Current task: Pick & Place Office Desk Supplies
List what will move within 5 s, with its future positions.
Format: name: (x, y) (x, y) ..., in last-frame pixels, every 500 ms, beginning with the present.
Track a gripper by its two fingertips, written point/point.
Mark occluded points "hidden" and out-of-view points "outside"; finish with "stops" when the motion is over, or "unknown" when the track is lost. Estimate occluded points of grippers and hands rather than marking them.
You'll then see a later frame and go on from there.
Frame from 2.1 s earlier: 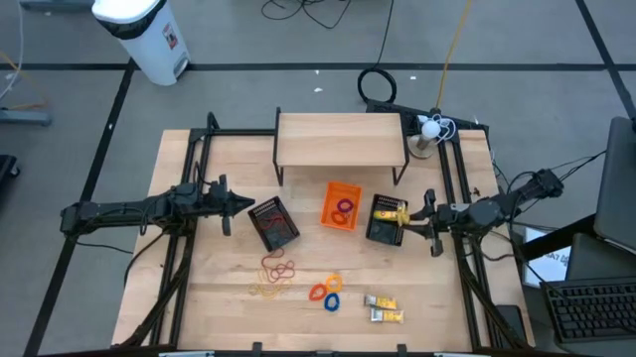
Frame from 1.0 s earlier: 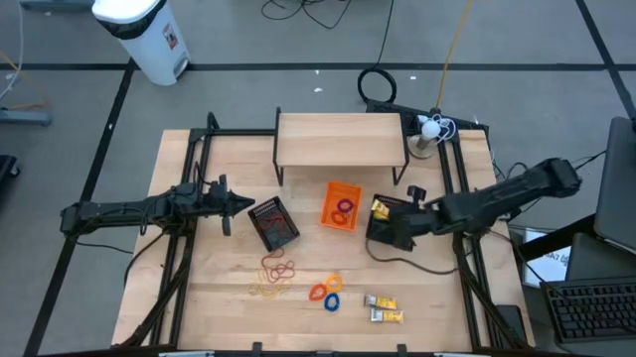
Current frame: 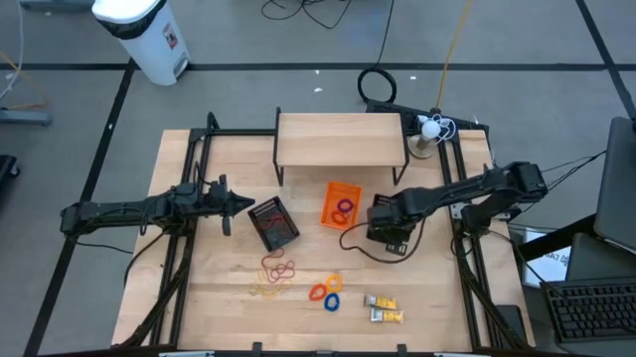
robot's left gripper: (255, 202)/(255, 203) (255, 202)/(255, 203) (255, 202)/(255, 203) (255, 202)/(255, 202) (255, 202)/(255, 202) (255, 202)/(255, 203) (256, 204)/(256, 204) (252, 204)/(252, 204) (252, 250)/(252, 251) (253, 278)/(252, 291) (259, 279)/(258, 292)
robot's right gripper: (399, 231)/(400, 225) (392, 221)/(395, 207) (391, 195)/(391, 192) (401, 195)/(401, 195) (408, 195)/(408, 195) (405, 199)/(405, 199) (401, 203)/(401, 203) stops

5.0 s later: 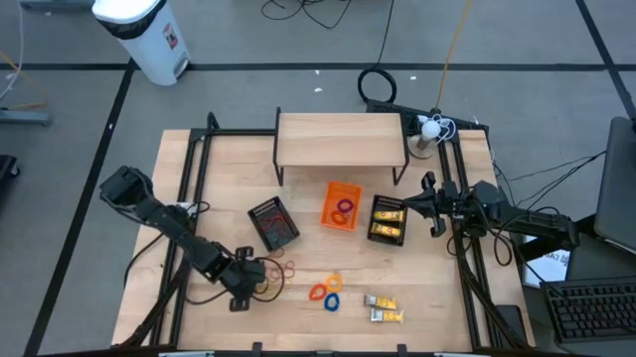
yellow rubber band: (268, 287) (259, 268) (249, 249) (243, 217) (244, 209) (242, 205) (257, 214) (272, 223) stops
robot's left gripper: (259, 279)/(258, 292) (260, 283)/(259, 284) (254, 266)/(254, 266) (239, 212)/(239, 212) (240, 203)/(240, 203) (237, 198)/(237, 198) (267, 208)/(267, 208) (271, 218)/(271, 218) (273, 214)/(274, 221) (257, 181)/(261, 196) (248, 191)/(248, 192)

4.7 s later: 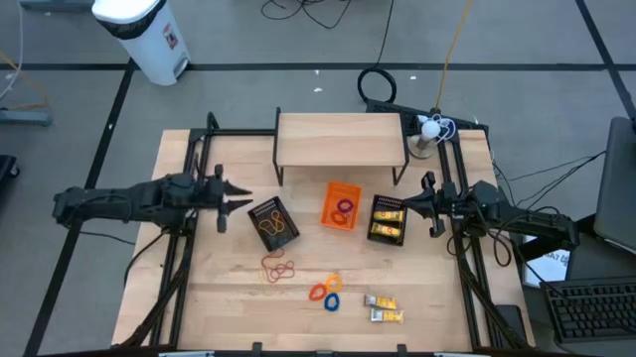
yellow-orange hair tie: (334, 284) (334, 284) (334, 284) (334, 284) (334, 284) (334, 284) (334, 284) (334, 284) (334, 284) (342, 275) (361, 254)
robot's right gripper: (401, 203)/(401, 203) (401, 203)/(401, 203) (400, 204)/(400, 204) (400, 205)/(399, 204) (398, 197)/(398, 197) (377, 219)/(377, 218) (344, 257)/(343, 254) (335, 272)/(331, 260) (333, 279)/(328, 268) (332, 278)/(330, 272) (327, 273)/(327, 272)

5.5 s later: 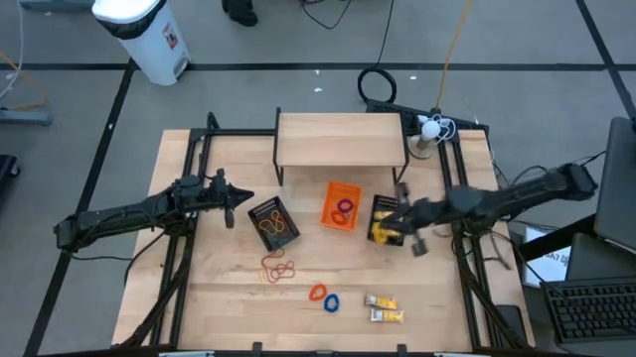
yellow-orange hair tie: (380, 233) (389, 226) (398, 219) (386, 215) (359, 213) (345, 211) (339, 209) stops
robot's right gripper: (379, 222)/(379, 222) (406, 204)/(406, 203) (401, 209)/(401, 208) (399, 211)/(399, 211) (371, 201)/(371, 201) (338, 206)/(338, 206) (338, 205)/(340, 194) (368, 197)/(368, 196) (399, 194)/(399, 194) (406, 198)/(406, 198) (397, 205)/(397, 205)

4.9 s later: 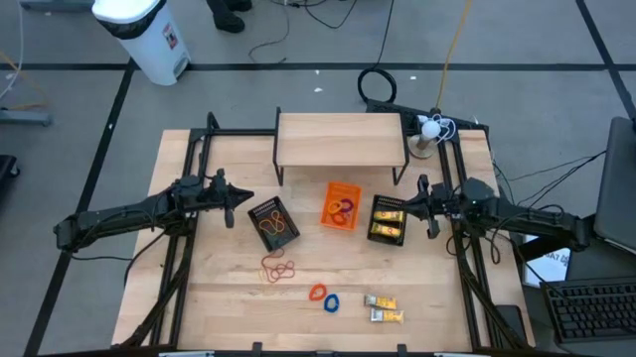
robot's right gripper: (399, 204)/(399, 204) (395, 203)/(395, 203) (396, 201)/(396, 201) (391, 218)/(391, 218) (380, 267)/(380, 267) (377, 327)/(378, 313) (392, 328)/(396, 316) (393, 328)/(396, 316) (396, 325)/(397, 312) stops

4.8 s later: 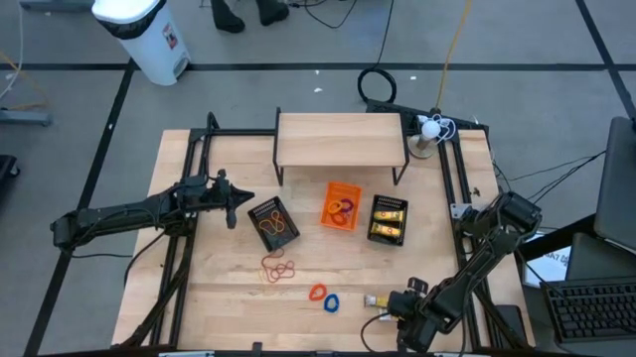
yellow glue tube: (395, 314) (393, 311) (387, 306) (387, 277) (395, 247) (408, 228) (406, 227) (398, 223) (390, 219) stops
robot's right gripper: (397, 323)/(400, 310) (400, 321)/(403, 309) (389, 321)/(389, 316) (369, 312)/(367, 306) (391, 247)/(389, 241) (403, 232)/(401, 226) (402, 233)/(401, 228) (389, 217)/(390, 211) (394, 217)/(396, 212) (392, 223)/(395, 215) (372, 208)/(376, 194)

